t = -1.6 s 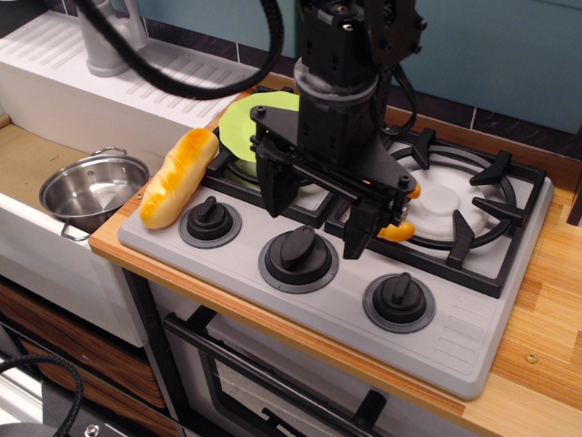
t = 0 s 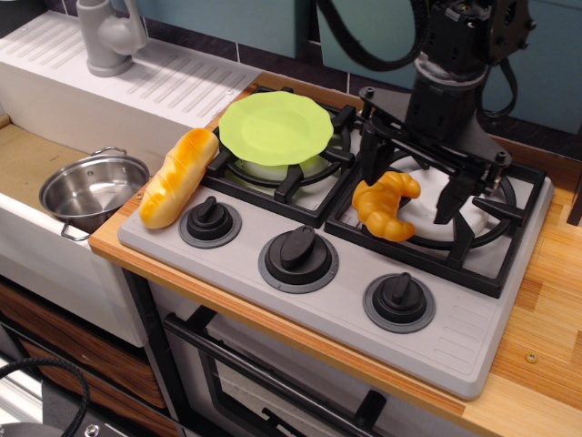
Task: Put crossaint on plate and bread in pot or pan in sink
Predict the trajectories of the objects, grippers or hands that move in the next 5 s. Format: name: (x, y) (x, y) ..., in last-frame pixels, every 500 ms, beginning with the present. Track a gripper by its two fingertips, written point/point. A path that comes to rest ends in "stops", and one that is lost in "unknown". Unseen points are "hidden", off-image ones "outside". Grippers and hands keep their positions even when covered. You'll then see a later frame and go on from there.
orange toy croissant: (384, 206) (384, 206) (384, 206) (383, 206) (379, 208) (391, 214) (399, 212) (388, 196) (337, 162) (292, 121) (275, 107)
black robot gripper: (369, 183)/(441, 222) (356, 176)/(426, 213) (344, 170)/(411, 206) (335, 170)/(400, 206) (336, 192)/(402, 225) (353, 206)/(416, 240) (363, 206)/(413, 233) (353, 189)/(401, 216) (307, 153)/(346, 181) (266, 110)/(298, 139) (249, 98)/(281, 126)

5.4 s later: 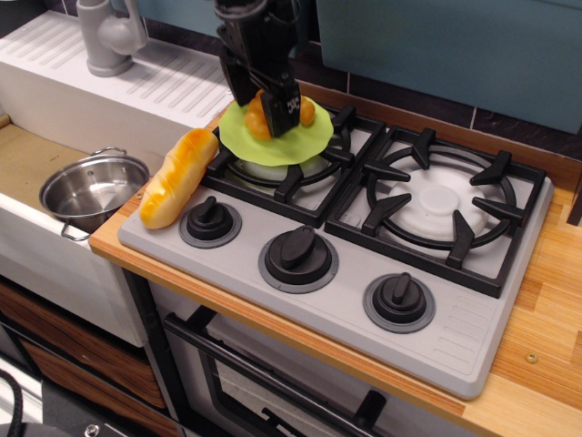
orange toy croissant: (275, 113) (286, 126) (291, 128) stops
black robot gripper: (243, 104)/(280, 135) (243, 131)/(284, 163) (245, 128)/(288, 161) (243, 115)/(286, 150) (226, 118)/(270, 157) (176, 120)/(222, 161) (119, 111)/(170, 152) (121, 144)/(174, 178) (131, 177)/(185, 206) (136, 184)/(188, 208) (143, 188)/(184, 208)

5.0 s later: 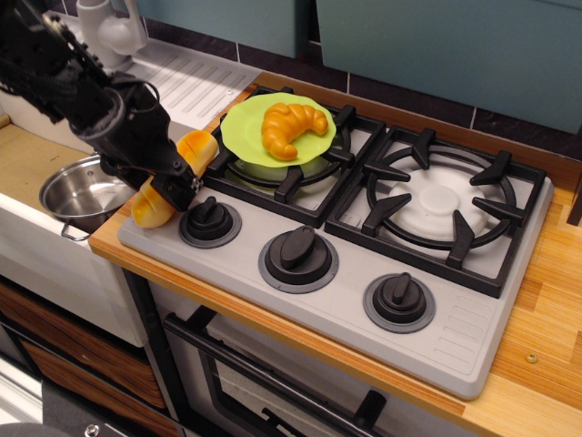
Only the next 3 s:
long toy bread loaf: (174, 178) (159, 149) (123, 118) (116, 143) (118, 170) stops
black robot gripper: (143, 188)/(184, 208) (124, 155)/(165, 178) (92, 128)/(128, 148) (88, 153)/(122, 170) (96, 178)/(126, 192) (86, 166)/(124, 182) (67, 125)/(108, 141)

